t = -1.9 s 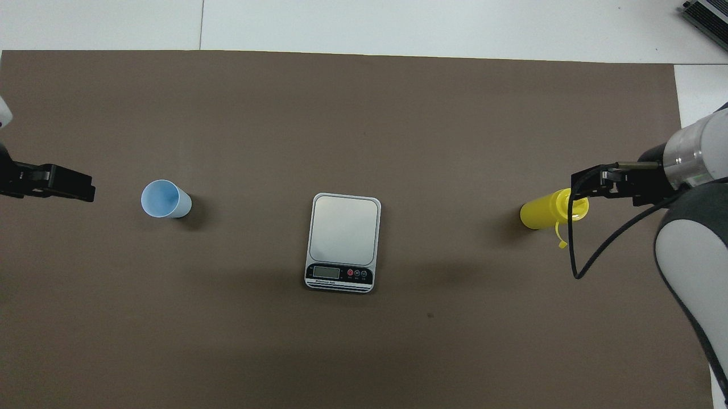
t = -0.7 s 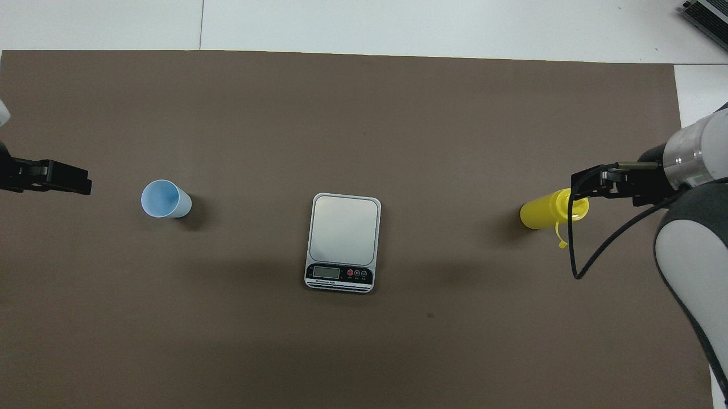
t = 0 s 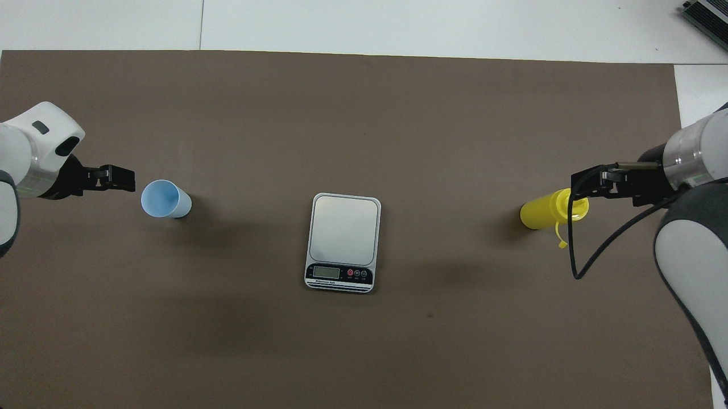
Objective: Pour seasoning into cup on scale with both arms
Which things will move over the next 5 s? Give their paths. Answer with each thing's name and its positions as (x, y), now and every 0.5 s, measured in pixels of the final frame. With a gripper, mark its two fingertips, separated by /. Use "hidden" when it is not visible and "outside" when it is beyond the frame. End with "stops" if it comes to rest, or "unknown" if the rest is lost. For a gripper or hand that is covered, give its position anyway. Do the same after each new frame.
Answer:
light blue cup: (166, 200) (166, 200) (166, 200) (165, 198) (151, 186) (188, 177) (295, 194) (345, 217) stops
robot's left gripper: (128, 184)/(79, 188) (152, 194)/(108, 200) (168, 201)/(129, 208) (159, 203)/(149, 205) (137, 190)/(136, 191) (175, 181)/(173, 181) (279, 196)/(277, 197) (328, 218)/(327, 218) (334, 224)/(332, 224) (335, 224)/(329, 225) (328, 201)/(286, 207)

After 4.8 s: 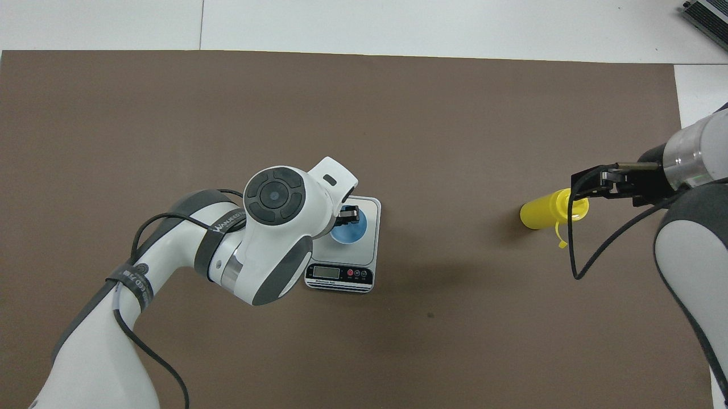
robot's left gripper: (342, 218)/(313, 221) (273, 181)/(226, 188) (157, 181)/(104, 182) (90, 187)/(32, 185) (71, 184)/(5, 178) (67, 194)/(1, 194) (106, 194)/(44, 193) (93, 187)/(28, 186) (87, 187)/(21, 187) (89, 190)/(23, 188) (93, 191)/(28, 188)
robot's right gripper: (634, 198)/(576, 193) (634, 198)/(576, 193) (634, 198)/(576, 193) (634, 197)/(576, 193) (634, 188)/(578, 199) (645, 174)/(604, 200) (634, 178)/(613, 212) (606, 180)/(591, 216) (577, 193)/(567, 227) (554, 194)/(546, 229) (536, 190)/(530, 226)

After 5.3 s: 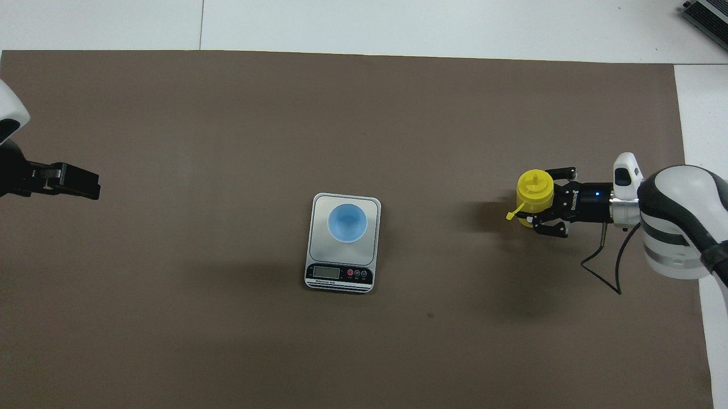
yellow squeeze bottle: (535, 195) (521, 184) (475, 186) (447, 197) (452, 191) (433, 184) (407, 181) (397, 188) (398, 187) (422, 185) (459, 195)
robot's right gripper: (520, 187)/(515, 212) (509, 178)/(503, 203) (477, 183)/(474, 204) (461, 186)/(459, 209) (454, 176)/(457, 200) (425, 170)/(436, 192) (399, 166)/(413, 186) (391, 167)/(408, 184) (389, 167)/(407, 184) (417, 162)/(430, 183) (464, 176)/(465, 201)

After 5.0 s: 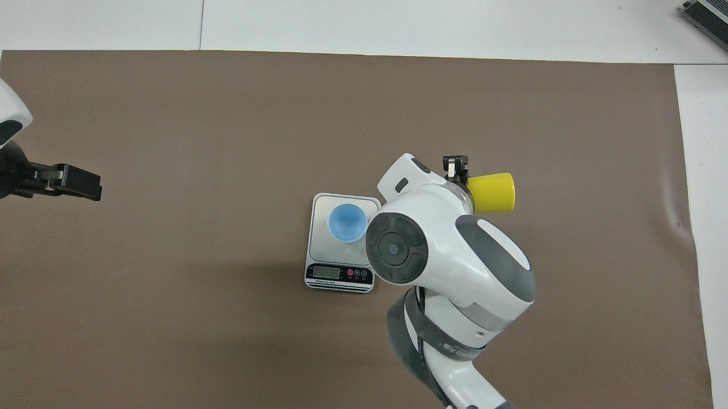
yellow squeeze bottle: (462, 195) (471, 189) (508, 175) (529, 172) (531, 183) (527, 188) (524, 189) (527, 192) (530, 195) stops
robot's right gripper: (466, 176)/(466, 201) (488, 179)/(483, 203) (518, 168)/(512, 191) (520, 168)/(513, 188) (517, 178)/(510, 197) (513, 179)/(504, 197) (511, 173)/(498, 198) (527, 166)/(509, 200) (539, 176)/(525, 214) (564, 172)/(554, 214) (585, 157)/(570, 200)

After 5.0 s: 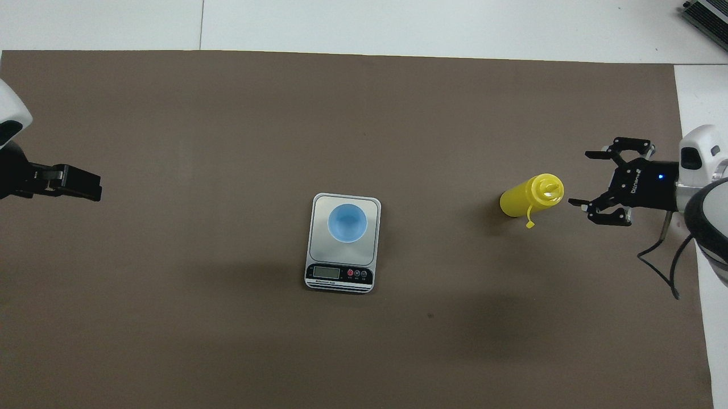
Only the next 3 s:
robot's right gripper: (587, 155)/(571, 198) (575, 158)/(549, 197) (585, 160)/(540, 187) (605, 166)/(546, 174) (613, 192)/(553, 191) (616, 197)/(557, 197) (620, 195)/(562, 196)

